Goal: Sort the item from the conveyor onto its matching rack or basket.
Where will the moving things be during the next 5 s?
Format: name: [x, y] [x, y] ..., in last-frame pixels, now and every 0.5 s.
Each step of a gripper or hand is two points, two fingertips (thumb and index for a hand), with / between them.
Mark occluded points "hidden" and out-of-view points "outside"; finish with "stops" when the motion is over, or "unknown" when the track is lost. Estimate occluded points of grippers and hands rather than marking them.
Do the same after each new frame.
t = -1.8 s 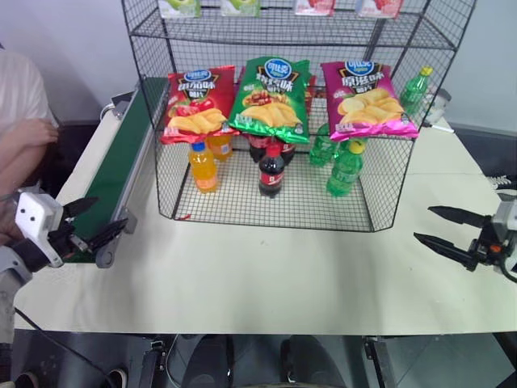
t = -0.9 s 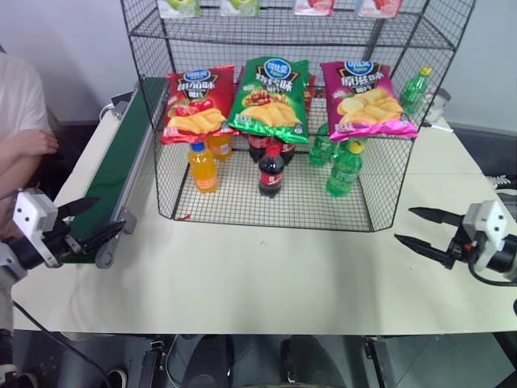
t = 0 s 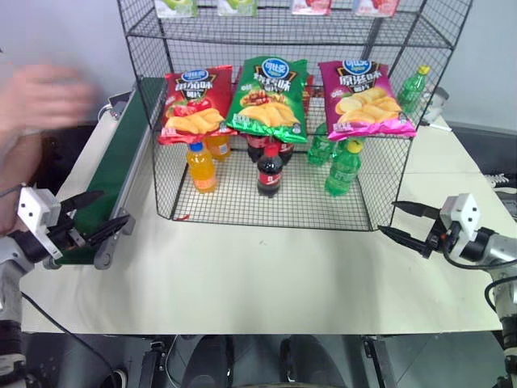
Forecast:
green chip bag: [269, 99] [271, 98] [149, 64] [79, 68] [114, 87] [148, 91] [137, 65] [140, 90] [133, 111] [123, 129] [114, 146]
left gripper: [104, 192]/[130, 215] [106, 200]/[132, 221] [107, 193]/[135, 215] [102, 194]/[131, 215] [72, 214]/[86, 221] [60, 235]/[63, 235] [63, 236]/[66, 237] [26, 235]/[67, 234] [15, 232]/[69, 232] [25, 223]/[75, 239] [27, 231]/[70, 258]
right gripper: [392, 203]/[377, 226] [389, 203]/[376, 226] [386, 202]/[374, 227] [372, 198]/[361, 224] [325, 200]/[320, 232] [291, 209]/[291, 245] [284, 209]/[284, 244] stops
human hand: [74, 73]/[94, 89] [238, 95]/[258, 114] outside [78, 46]/[93, 36] [126, 59]/[138, 47] [140, 89]/[152, 82] [111, 48]/[124, 45] [117, 99]/[129, 86] [63, 122]/[72, 120] outside outside

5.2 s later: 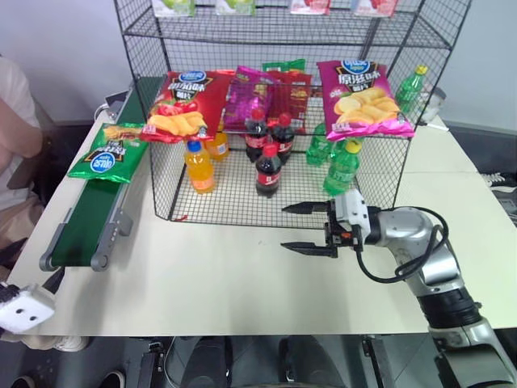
green chip bag: [110, 153] [97, 179] [86, 206] [75, 236] [79, 234] [74, 226] [110, 235] [170, 231] [217, 229] [221, 234] [232, 222]
left gripper: [26, 239]/[65, 266] [23, 240]/[59, 268] [21, 243]/[57, 270] [34, 232]/[62, 260] [67, 241]/[69, 246] [56, 246]/[61, 247] [97, 242]/[105, 243] [154, 237]/[161, 240] [199, 234]/[204, 237] [202, 239]/[208, 243] [194, 231]/[203, 240]
right gripper: [281, 209]/[280, 244] [279, 211]/[278, 246] [276, 214]/[276, 249] [276, 213]/[275, 248] [277, 211]/[276, 247] [278, 206]/[276, 240] [274, 210]/[272, 246] [269, 218]/[266, 256] [264, 222]/[260, 263] [260, 237]/[258, 260] [261, 235]/[261, 242]

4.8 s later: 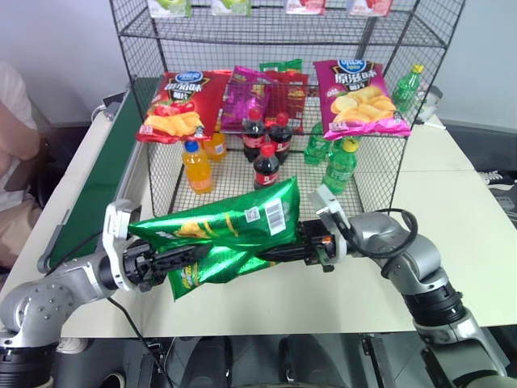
green chip bag: [224, 237] [245, 199] [273, 108] [269, 89] [277, 87] [280, 87] [264, 95] [248, 100] [250, 92] [253, 91] [255, 92]
left gripper: [204, 243]/[211, 247] [178, 212]/[191, 230] [170, 183]/[193, 203] [180, 181]/[206, 199] [184, 184]/[210, 201] [185, 187]/[212, 203] [186, 189]/[213, 206] [187, 190]/[214, 206] [190, 190]/[217, 207] [191, 192]/[218, 209] [191, 194]/[219, 211]
right gripper: [255, 247]/[255, 255] [270, 218]/[269, 222] [308, 143]/[303, 150] [308, 96]/[304, 104] [310, 88]/[306, 96] [308, 92]/[304, 99] [300, 84]/[284, 112] [290, 81]/[269, 121] [287, 86]/[263, 125] [283, 92]/[265, 122] [278, 99]/[269, 117]

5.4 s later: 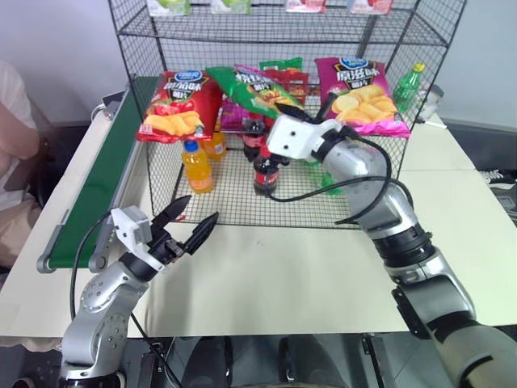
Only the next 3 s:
green chip bag: [257, 93] [266, 91] [275, 91] [283, 91] [287, 94] [290, 97] [288, 99]
left gripper: [191, 196]/[219, 213] [191, 196]/[219, 212] [191, 196]/[218, 212] [191, 196]/[218, 212] [190, 196]/[218, 213] [171, 196]/[197, 217] [146, 196]/[169, 219]
right gripper: [275, 103]/[271, 112] [283, 97]/[280, 107] [291, 95]/[287, 104] [291, 93]/[286, 107] [273, 100]/[261, 129] [311, 149]/[296, 178] [361, 201]/[354, 227]

